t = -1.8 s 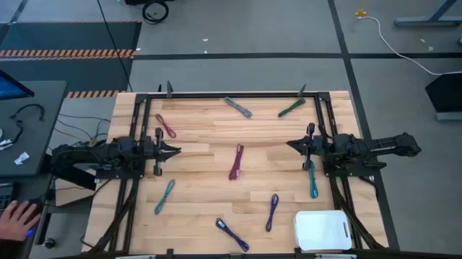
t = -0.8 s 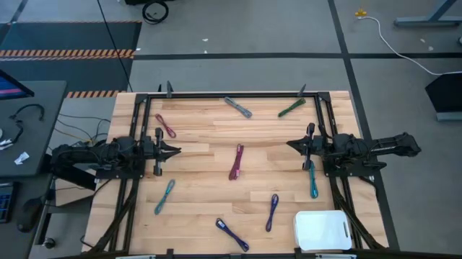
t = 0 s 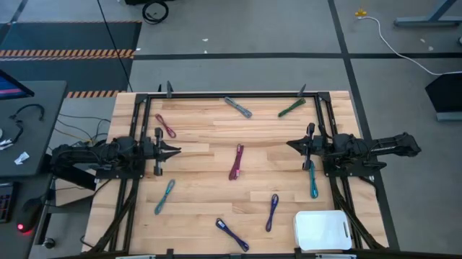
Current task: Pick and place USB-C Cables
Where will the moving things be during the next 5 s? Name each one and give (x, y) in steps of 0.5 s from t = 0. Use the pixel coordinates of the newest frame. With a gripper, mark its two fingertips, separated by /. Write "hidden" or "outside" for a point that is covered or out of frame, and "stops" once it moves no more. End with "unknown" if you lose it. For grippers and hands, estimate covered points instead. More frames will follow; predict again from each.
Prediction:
gray bundled cable: (238, 107) (238, 107) (238, 107) (238, 107) (238, 107) (238, 107) (238, 107) (243, 112) (249, 119) (265, 139) (313, 204)
robot's right gripper: (286, 142)/(286, 142) (286, 142)/(286, 142) (301, 125)/(301, 124) (318, 95)/(318, 95) (264, 107)/(264, 107) (243, 107)/(245, 104) (240, 113)/(246, 107) (243, 115)/(246, 112) (246, 106)/(247, 106) (278, 144)/(278, 144) (340, 207)/(340, 206)

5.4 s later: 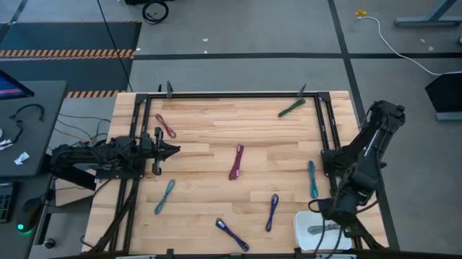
gray bundled cable: (327, 228) (316, 222) stops
maroon bundled cable: (236, 162) (236, 162) (236, 162) (236, 162) (236, 162) (236, 162) (236, 162) (237, 162) (243, 162) (269, 182) (308, 223)
robot's left gripper: (180, 149)/(180, 150) (180, 149)/(180, 150) (180, 148)/(180, 150) (178, 146)/(178, 147) (177, 144)/(177, 146) (173, 141)/(172, 143) stops
robot's right gripper: (344, 227)/(344, 226) (326, 223)/(326, 222) (328, 231)/(327, 224) (304, 219)/(303, 213) (271, 173)/(271, 168) (243, 171)/(240, 164) (229, 170)/(221, 160) (243, 166)/(235, 158) (247, 159)/(247, 158) (267, 180)/(267, 179) (325, 238)/(325, 236)

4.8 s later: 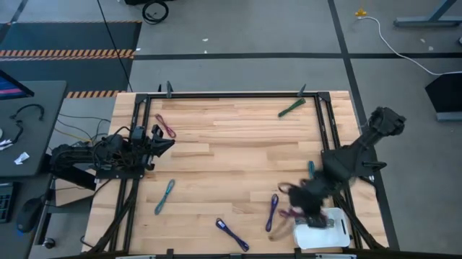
maroon bundled cable: (299, 214) (322, 235) (316, 238) stops
teal bundled cable: (165, 197) (165, 197) (165, 197) (165, 197) (165, 197) (165, 197) (165, 197) (165, 197) (180, 183) (206, 161) (235, 155)
robot's left gripper: (175, 142)/(175, 143) (175, 137)/(175, 138) (175, 137)/(175, 138) (180, 140)/(180, 140) (187, 141)/(188, 141) (162, 164)/(164, 167) (157, 188)/(165, 195) (162, 193)/(169, 198) (168, 195)/(168, 196) (206, 165)/(207, 165) (238, 154)/(238, 155)
robot's right gripper: (306, 219)/(306, 218) (330, 240)/(330, 239) (318, 238)/(318, 236) (328, 244)/(327, 233) (294, 175)/(295, 167) (261, 156)/(261, 148) (252, 161)/(252, 149) (253, 170)/(252, 159) (254, 170)/(254, 159) (256, 168)/(255, 158) (255, 158)/(255, 148)

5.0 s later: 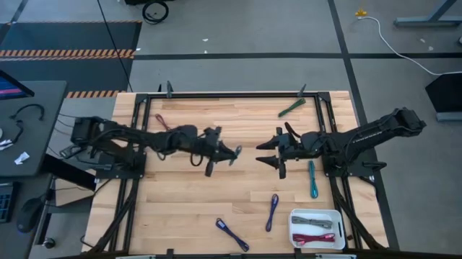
teal bundled cable: (235, 155) (253, 148) (259, 143) (279, 159) (305, 208) (314, 226) (315, 231) stops
robot's left gripper: (238, 154)/(238, 155) (255, 145)/(255, 146) (258, 143)/(258, 146) (224, 135)/(225, 142) (216, 134)/(218, 140) (216, 135)/(217, 140) (215, 135)/(217, 141) (215, 136)/(217, 141) (216, 139)/(218, 144) (220, 140)/(222, 146) (220, 142)/(222, 146)
robot's right gripper: (255, 158)/(255, 148) (254, 147)/(255, 137) (255, 143)/(255, 142) (274, 153)/(274, 152) (303, 213)/(303, 212) (311, 236)/(311, 234) (310, 234)/(309, 231) (310, 237)/(309, 228) (303, 218)/(304, 212) (288, 134)/(291, 130) (280, 123)/(283, 116)

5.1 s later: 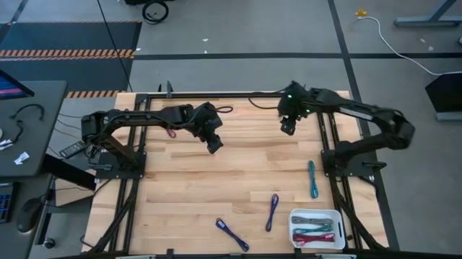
robot's left gripper: (220, 142)/(223, 146) (225, 146)/(227, 150) (226, 154)/(230, 157) (223, 157)/(226, 161) (222, 164)/(225, 168) (226, 160)/(229, 164) (228, 160)/(231, 164) (228, 160)/(231, 164) (228, 164)/(230, 168) (227, 164)/(230, 169) (225, 152)/(227, 157)
robot's right gripper: (280, 123)/(283, 115) (282, 119)/(282, 112) (279, 111)/(279, 111) (280, 112)/(280, 112) (284, 120)/(284, 113) (283, 123)/(282, 116) (278, 116)/(278, 109) (279, 115)/(279, 110) (280, 119)/(280, 118) (272, 127)/(272, 127) (276, 149)/(276, 149)

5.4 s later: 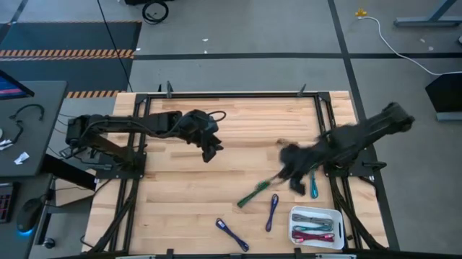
green bundled cable: (254, 194) (254, 192) (254, 191) (282, 211) hidden (313, 219) (310, 214) stops
robot's left gripper: (221, 143)/(223, 148) (208, 152)/(209, 157) (204, 161)/(205, 167) (205, 155)/(206, 162) (208, 153)/(208, 160) (209, 153)/(210, 159) (209, 153)/(210, 159) (209, 153)/(210, 159) (193, 134)/(197, 137) (165, 130)/(175, 130) (164, 130)/(174, 126)
robot's right gripper: (279, 177)/(279, 177) (258, 196)/(256, 188) (258, 193)/(257, 191) (273, 207)/(273, 206) (337, 247)/(337, 246) (323, 225)/(323, 224) (314, 219)/(315, 216) (309, 225)/(312, 216) (277, 170)/(283, 165) (269, 147)/(274, 140) (240, 150)/(238, 145)

